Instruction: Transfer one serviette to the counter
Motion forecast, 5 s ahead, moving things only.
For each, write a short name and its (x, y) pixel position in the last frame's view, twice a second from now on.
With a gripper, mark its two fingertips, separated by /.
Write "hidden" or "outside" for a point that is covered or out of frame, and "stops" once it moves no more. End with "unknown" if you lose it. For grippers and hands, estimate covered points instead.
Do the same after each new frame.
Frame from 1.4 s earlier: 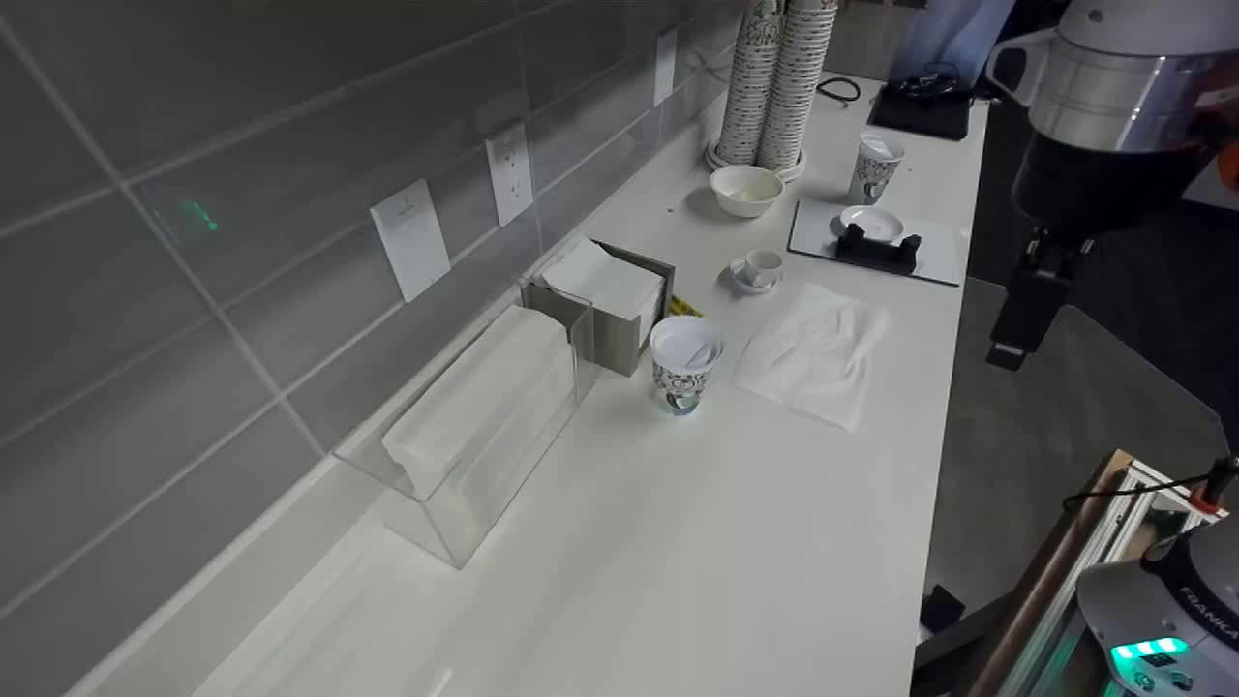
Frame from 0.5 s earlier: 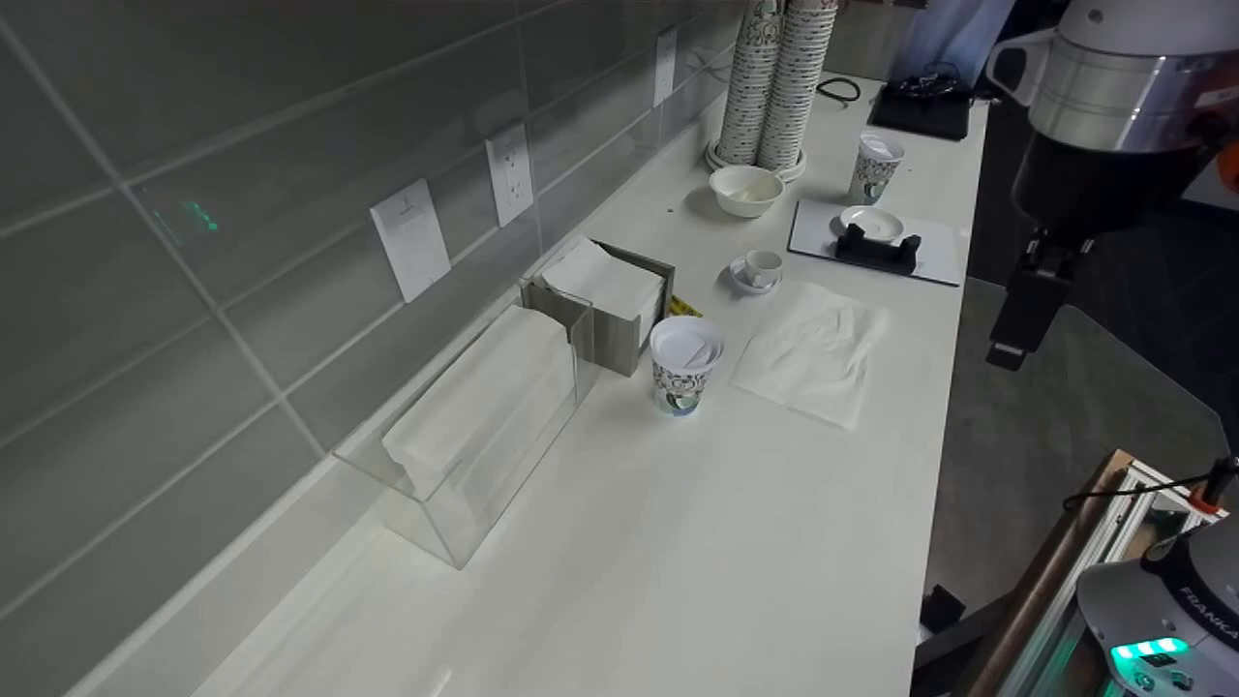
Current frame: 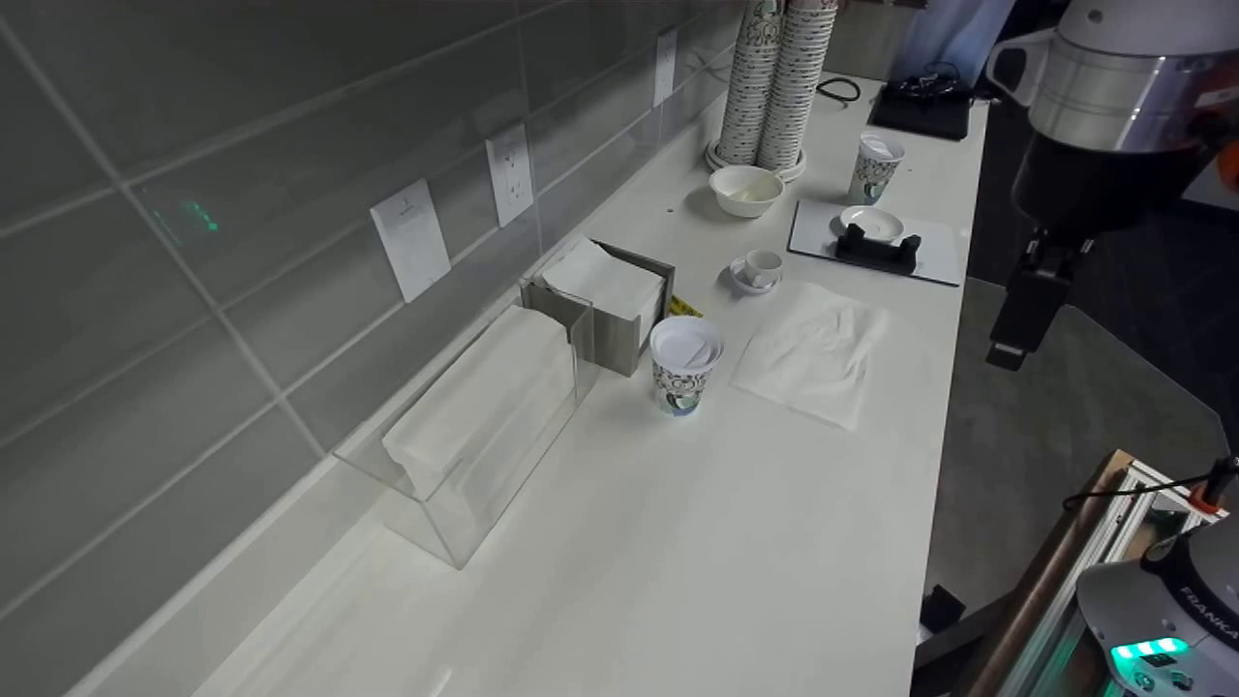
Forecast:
gripper: (1036, 289)/(1001, 355) (968, 243)/(926, 294) (829, 212)/(777, 236) (740, 221)/(686, 237) (681, 255)/(631, 274) (674, 252)/(625, 272) (670, 262)/(622, 284) (661, 268)/(621, 289) (645, 275)/(614, 291) (636, 285)/(606, 302) (627, 285)/(606, 298)

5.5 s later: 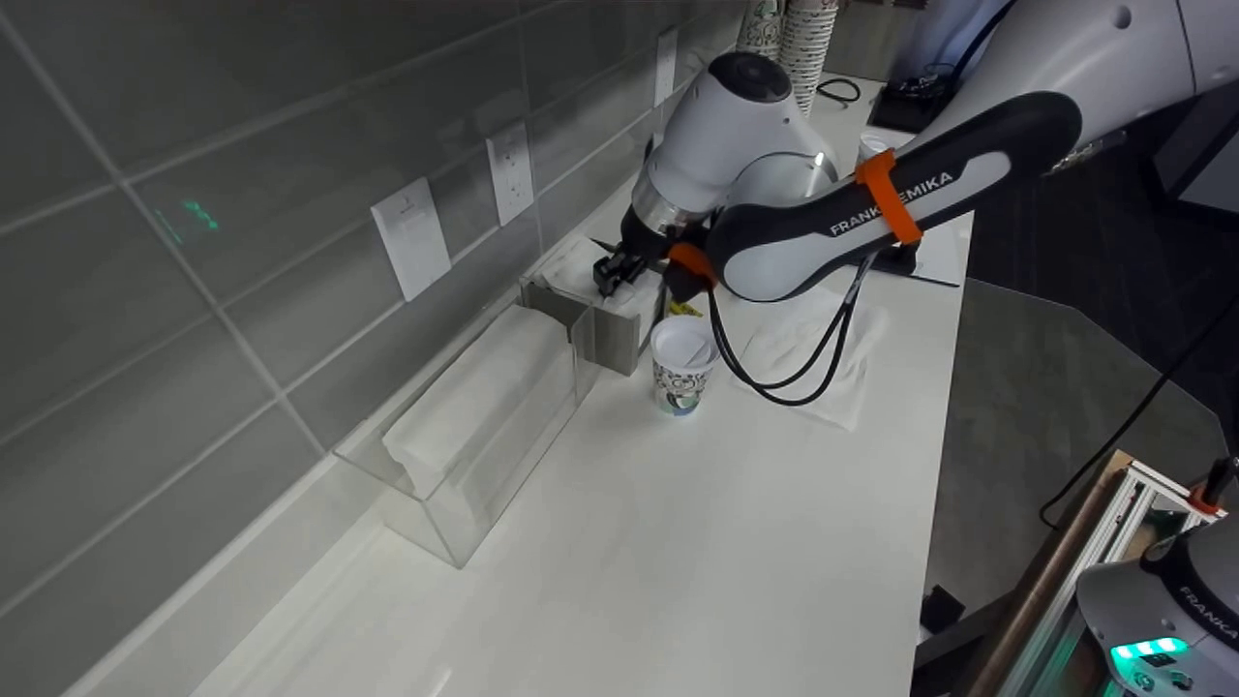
white paper serviette: (602, 279) (602, 279) (602, 279) (603, 276) (604, 271) (625, 249) (705, 202) (813, 185) (836, 206) (770, 265) (734, 333)
gripper: (623, 281)/(604, 293) (617, 278)/(599, 289) (611, 280)/(599, 288) (608, 271)/(600, 277) (604, 263)/(604, 263) (631, 231)/(631, 231) (713, 175)/(713, 175) (825, 154)/(824, 154) (833, 176)/(833, 176) (770, 245)/(769, 245) (732, 335)/(732, 335)

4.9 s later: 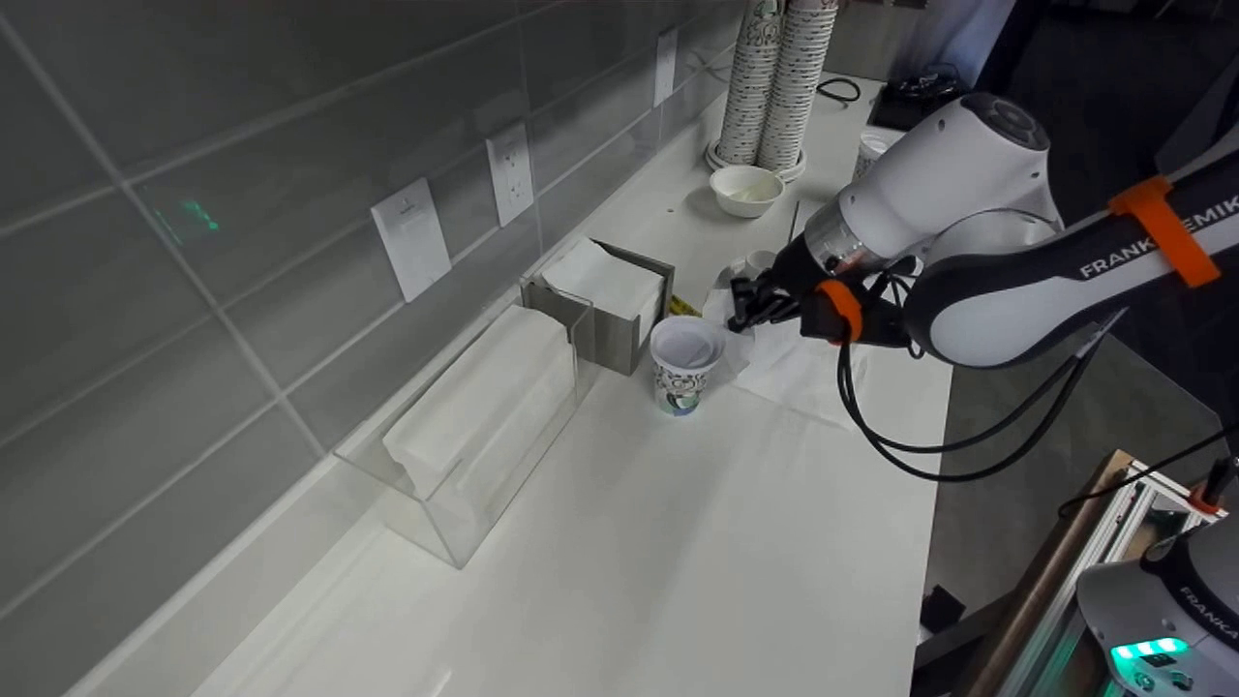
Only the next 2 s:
white paper serviette: (732, 333) (752, 331) (780, 328) (781, 333) (778, 339)
gripper: (732, 328)/(732, 328) (761, 318)/(761, 318) (791, 325)/(790, 325) (809, 334)/(792, 333) (810, 312)/(768, 318)

